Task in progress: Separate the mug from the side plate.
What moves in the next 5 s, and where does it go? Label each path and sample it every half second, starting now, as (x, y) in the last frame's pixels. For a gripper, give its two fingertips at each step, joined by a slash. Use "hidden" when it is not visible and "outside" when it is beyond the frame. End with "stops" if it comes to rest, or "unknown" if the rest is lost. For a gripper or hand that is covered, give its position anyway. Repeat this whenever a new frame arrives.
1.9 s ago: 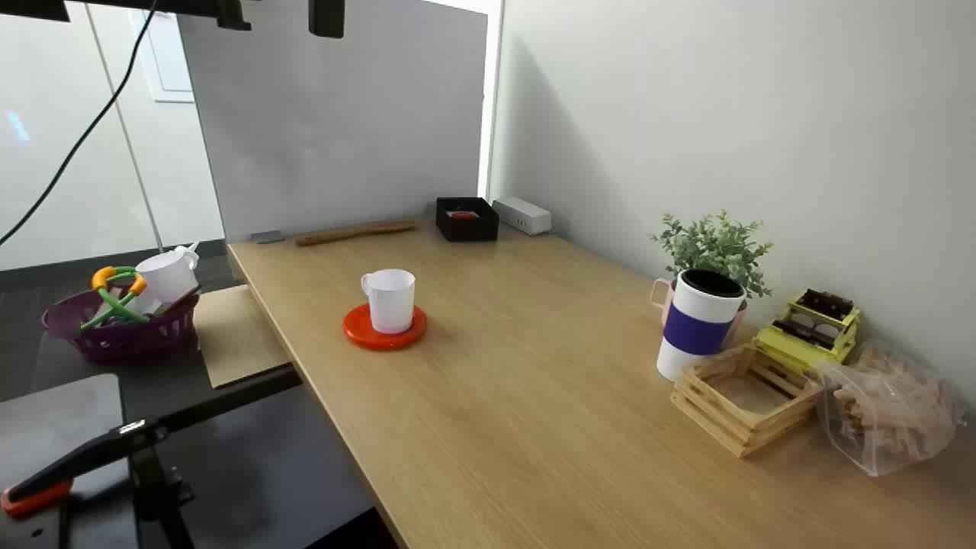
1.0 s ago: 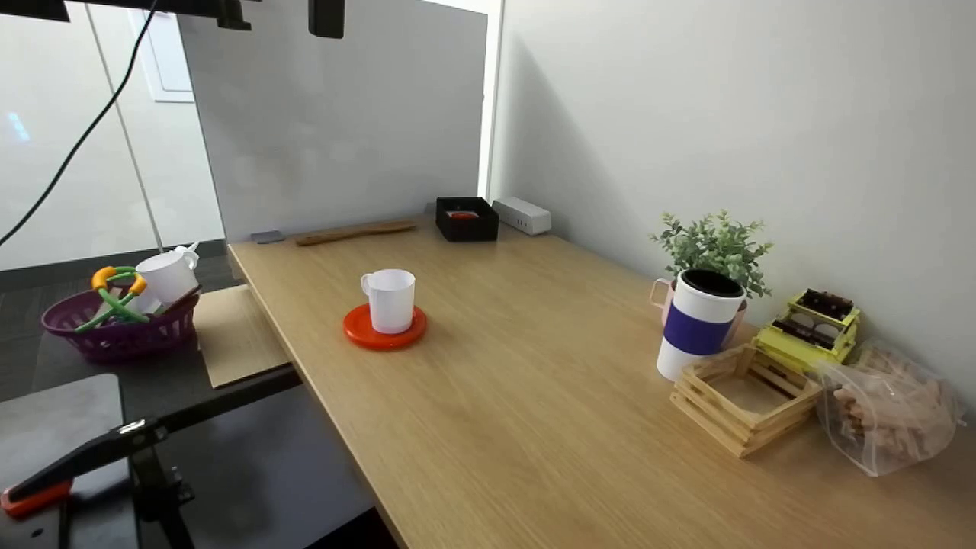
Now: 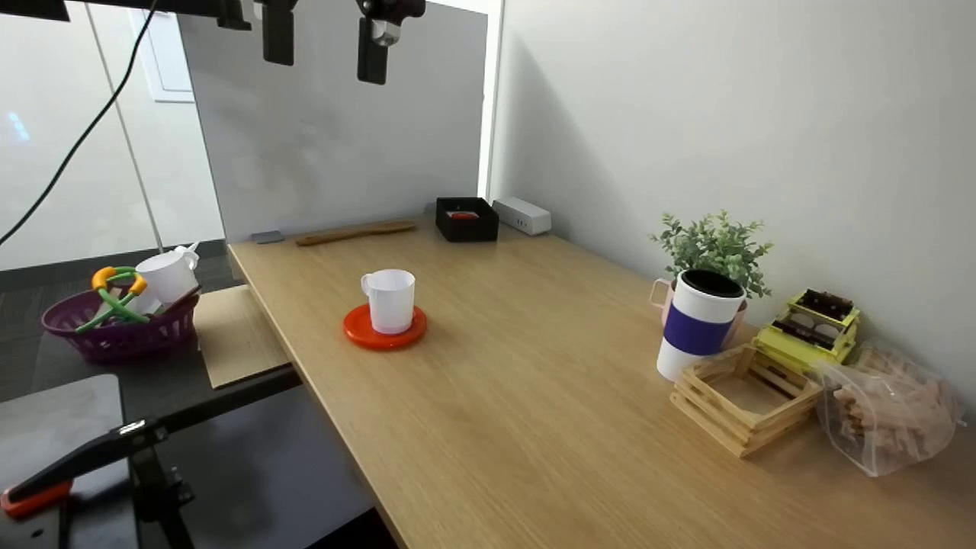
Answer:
gripper: (374, 80)/(287, 64) (380, 82)/(295, 67) (418, 83)/(334, 73) (460, 80)/(379, 72) (472, 110)/(399, 93) (475, 123)/(405, 104) (475, 127)/(405, 107) (466, 161)/(401, 140) (448, 199)/(390, 178) (446, 221)/(390, 200) (469, 220)/(414, 207)

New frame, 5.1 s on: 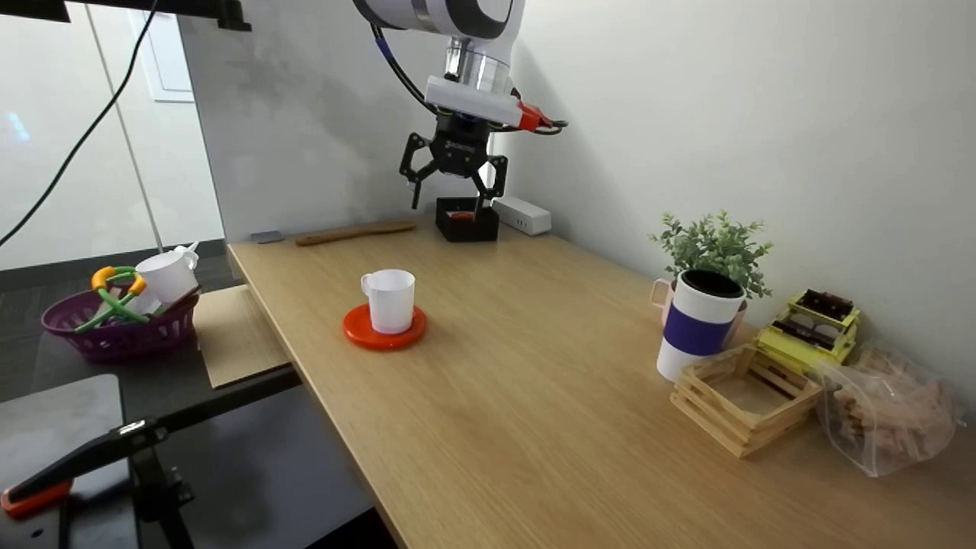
gripper: (474, 220)/(418, 209) (473, 234)/(421, 228) (459, 248)/(408, 241) (459, 249)/(408, 242) (454, 260)/(403, 252) (446, 270)/(395, 261) (441, 281)/(389, 270) (437, 291)/(385, 278) (439, 297)/(395, 286) (425, 298)/(408, 294) (409, 294)/(408, 294)

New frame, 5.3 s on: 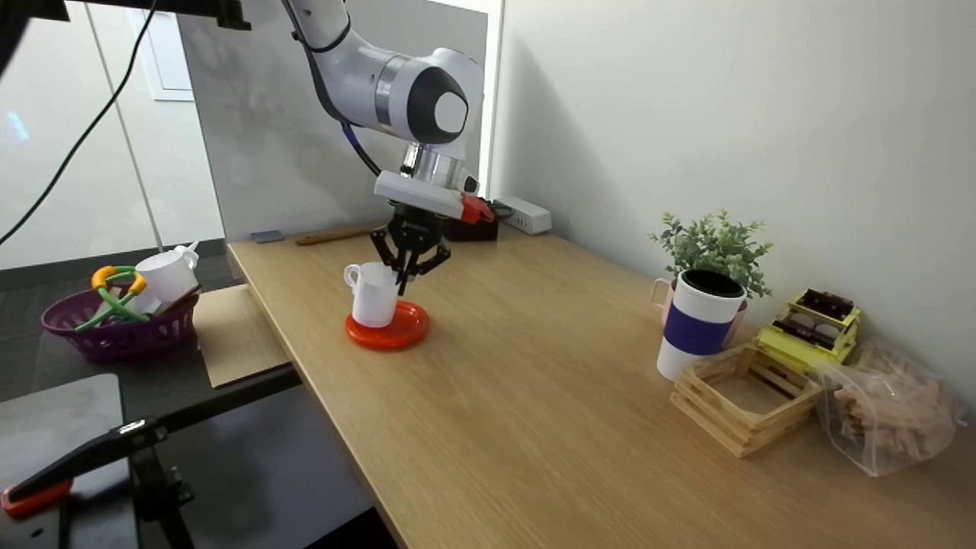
white plastic mug: (374, 293) (375, 273) (384, 255) (436, 248) (465, 261) (474, 294) (479, 311) stops
gripper: (401, 292)/(400, 292) (393, 278)/(392, 277) (406, 247)/(405, 247) (461, 230)/(460, 230) (495, 255)/(494, 255) (498, 294)/(497, 294) (503, 312)/(502, 312) (504, 304)/(482, 297) (495, 278)/(450, 268) (481, 253)/(431, 249) (475, 251)/(425, 247)

